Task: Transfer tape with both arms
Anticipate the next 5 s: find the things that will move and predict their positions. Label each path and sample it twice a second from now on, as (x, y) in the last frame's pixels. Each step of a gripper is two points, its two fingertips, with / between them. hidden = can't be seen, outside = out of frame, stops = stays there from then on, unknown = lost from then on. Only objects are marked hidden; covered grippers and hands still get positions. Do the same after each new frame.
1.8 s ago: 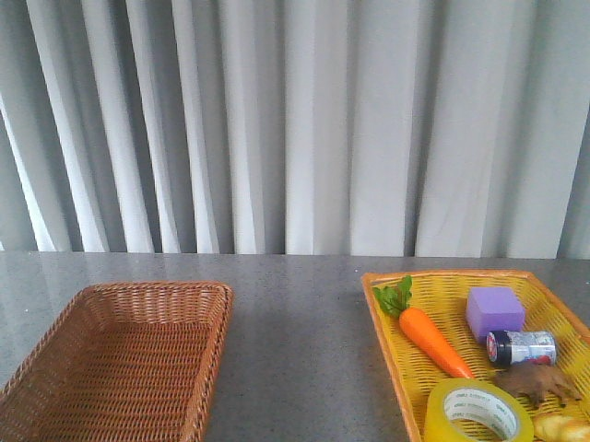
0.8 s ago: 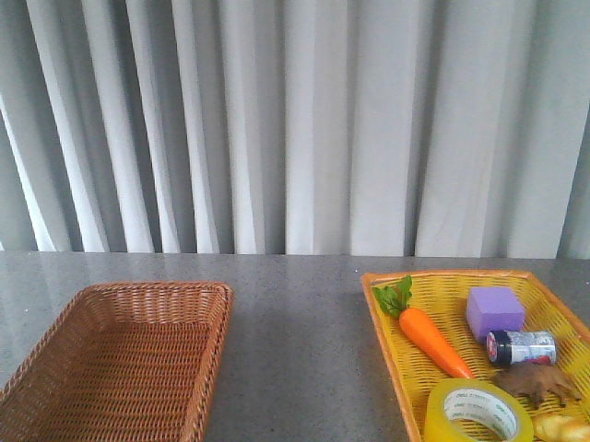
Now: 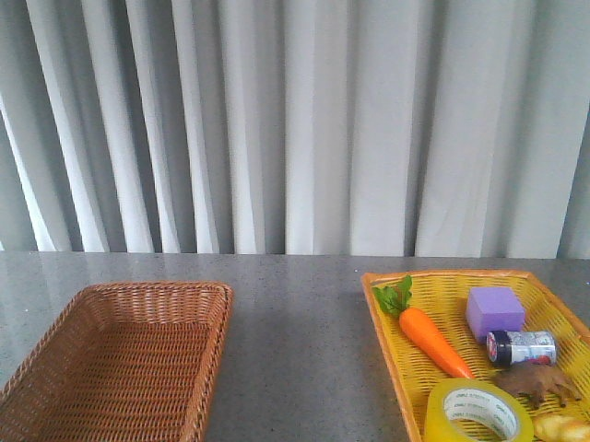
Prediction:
yellow tape roll: (478, 420) (478, 420) (478, 420) (478, 420) (478, 420) (478, 420) (478, 420) (481, 415) (487, 402) (494, 389) (431, 330)
robot's right gripper: outside outside outside outside outside outside (538, 417)/outside (511, 402)/(548, 401) (502, 423)/(525, 423) (519, 397)/(536, 396) (452, 318)/(467, 315)

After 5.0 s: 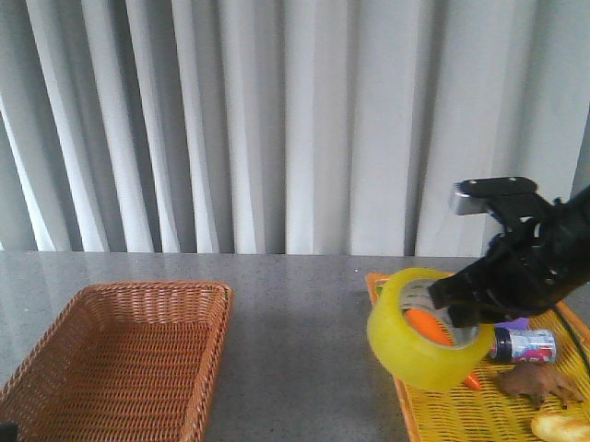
yellow tape roll: (430, 329) (320, 390) (297, 406) stops
robot's left gripper: outside outside outside outside outside outside outside (46, 349)/(95, 377) (206, 329)/(242, 360) (262, 335)/(293, 363) (277, 364)/(302, 389)
robot's right gripper: (450, 318)/(465, 315) (324, 387)/(337, 379) (314, 389)/(327, 380) (313, 338)/(340, 324) (403, 362)/(436, 348) outside outside stops

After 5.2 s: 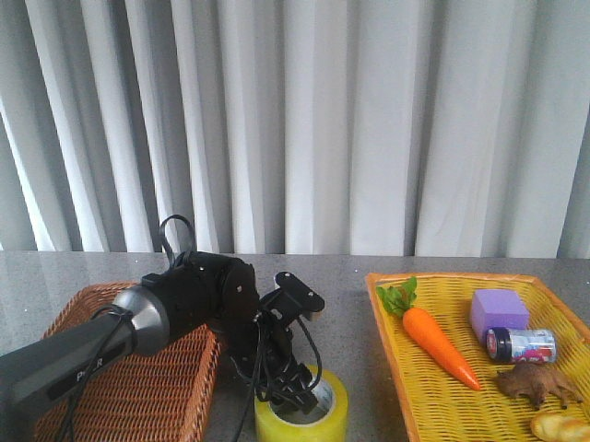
yellow tape roll: (301, 407) (299, 396) (295, 374) (243, 322) (123, 310) (120, 355) (126, 375) stops
robot's left gripper: (277, 378)/(300, 401) (282, 385)/(292, 394) (274, 344)/(284, 354) (223, 282)/(234, 292) (93, 276)/(107, 281) (93, 336)/(106, 341) (97, 350)/(111, 355) (70, 320)/(107, 333) outside/(35, 288) outside outside

